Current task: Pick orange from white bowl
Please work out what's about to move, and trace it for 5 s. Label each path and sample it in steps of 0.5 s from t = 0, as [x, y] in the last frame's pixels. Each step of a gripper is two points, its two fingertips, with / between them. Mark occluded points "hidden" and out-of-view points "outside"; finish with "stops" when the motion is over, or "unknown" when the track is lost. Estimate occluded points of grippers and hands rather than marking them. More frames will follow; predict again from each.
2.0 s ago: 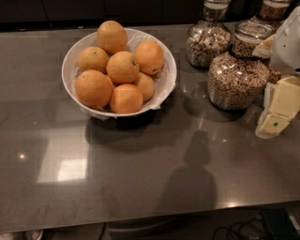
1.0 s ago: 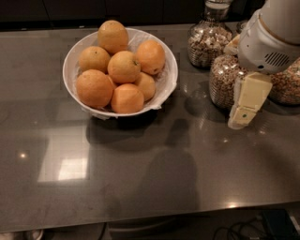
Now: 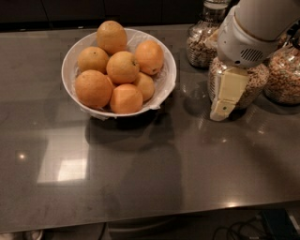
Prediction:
robot gripper: [216, 117]/[206, 43] [195, 104]/[187, 26] [182, 95]/[174, 13] [175, 88]/[168, 5] [174, 82]/[169, 0] [174, 80]/[172, 4] [172, 77]/[168, 5] [170, 77]/[166, 5] [165, 75]/[161, 6] [162, 77]/[158, 13] [161, 78]/[157, 16]

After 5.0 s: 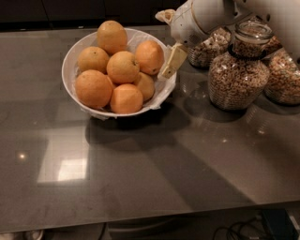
robot gripper: [161, 78]/[157, 16] [158, 78]/[153, 17] [154, 76]/[147, 21] [152, 76]/[145, 24] [150, 74]/[145, 31] [150, 73]/[145, 37] [150, 76]/[144, 38] [150, 76]/[144, 38] [150, 75]/[144, 38] [149, 74]/[144, 37] [150, 72]/[144, 34]

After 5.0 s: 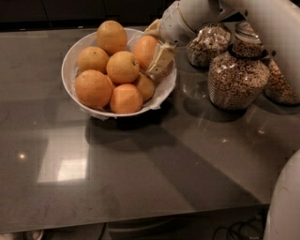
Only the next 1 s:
orange: [147, 53] [156, 46] [164, 40]
robot gripper: [150, 72]/[144, 34] [160, 67]/[152, 28] [170, 61]/[159, 22]

